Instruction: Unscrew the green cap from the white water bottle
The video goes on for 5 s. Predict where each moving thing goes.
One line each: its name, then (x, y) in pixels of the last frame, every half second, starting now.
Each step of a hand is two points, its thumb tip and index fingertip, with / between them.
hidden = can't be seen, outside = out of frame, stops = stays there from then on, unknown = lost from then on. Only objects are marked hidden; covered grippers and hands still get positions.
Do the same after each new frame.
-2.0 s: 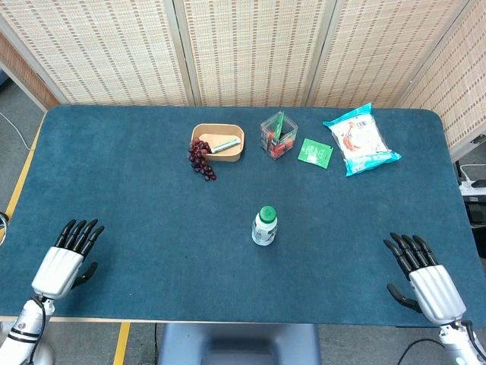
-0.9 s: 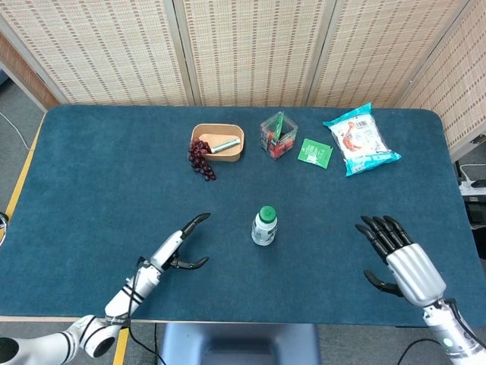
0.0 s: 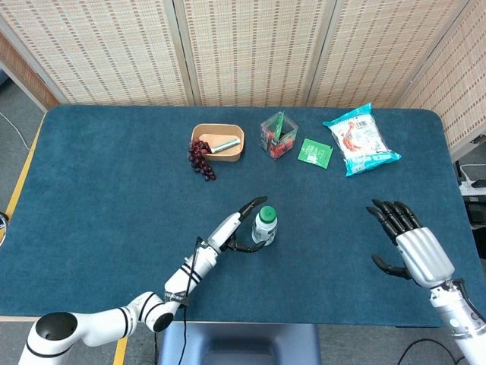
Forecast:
white water bottle: (264, 228) (270, 231) (264, 230) (255, 231) (249, 234) stops
green bottle cap: (267, 214) (282, 227) (275, 223) (263, 222) (256, 222) (256, 221) (255, 221) (257, 222) stops
left robot hand: (265, 243)/(267, 198) (273, 246)/(279, 217) (269, 243)/(271, 214) (260, 243)/(260, 213) (255, 244)/(252, 215) (254, 243)/(251, 214) (254, 242)/(251, 213) (255, 243)/(253, 214) stops
right robot hand: (372, 255)/(367, 207) (371, 253)/(364, 205) (354, 254)/(344, 206) (334, 252)/(318, 211) (313, 249)/(292, 216) (292, 243)/(270, 211) (284, 243)/(264, 212) (281, 243)/(262, 212) (279, 245)/(260, 215) (269, 256)/(245, 227) (282, 243)/(260, 211)

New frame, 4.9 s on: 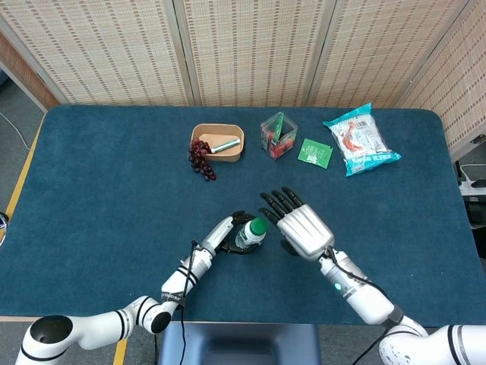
green bottle cap: (258, 226) (257, 224) (250, 231) (252, 233) (254, 233) (256, 233) (254, 233) (256, 232) (259, 229) (261, 229) (263, 232)
left robot hand: (257, 244)/(255, 217) (257, 245)/(253, 217) (255, 250)/(254, 222) (258, 253)/(254, 224) stops
right robot hand: (282, 242)/(260, 210) (285, 247)/(263, 215) (276, 252)/(255, 221) (268, 260)/(241, 232) (271, 255)/(245, 224) (276, 255)/(250, 224) (269, 264)/(240, 234) (268, 249)/(251, 223) (269, 249)/(253, 225) (271, 246)/(255, 221) (271, 241)/(255, 216)

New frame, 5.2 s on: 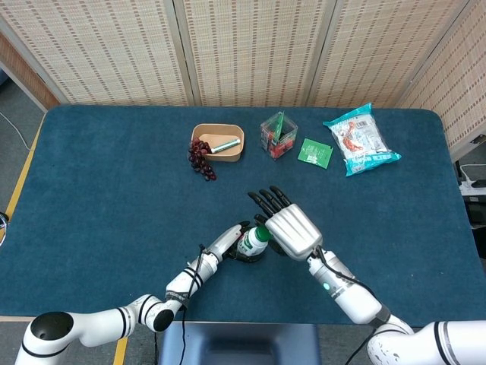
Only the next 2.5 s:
white water bottle: (253, 242) (253, 241) (251, 239) (249, 237) (241, 237) (229, 237)
green bottle cap: (264, 233) (264, 232) (295, 227) (313, 280) hidden hidden
left robot hand: (260, 256)/(255, 227) (260, 256)/(255, 227) (259, 253)/(251, 224) (257, 252)/(252, 222) (239, 250)/(246, 214) (212, 246)/(233, 203)
right robot hand: (269, 242)/(255, 217) (270, 241)/(256, 216) (298, 236)/(288, 214) (320, 240)/(303, 207) (330, 242)/(310, 201) (337, 244)/(319, 202)

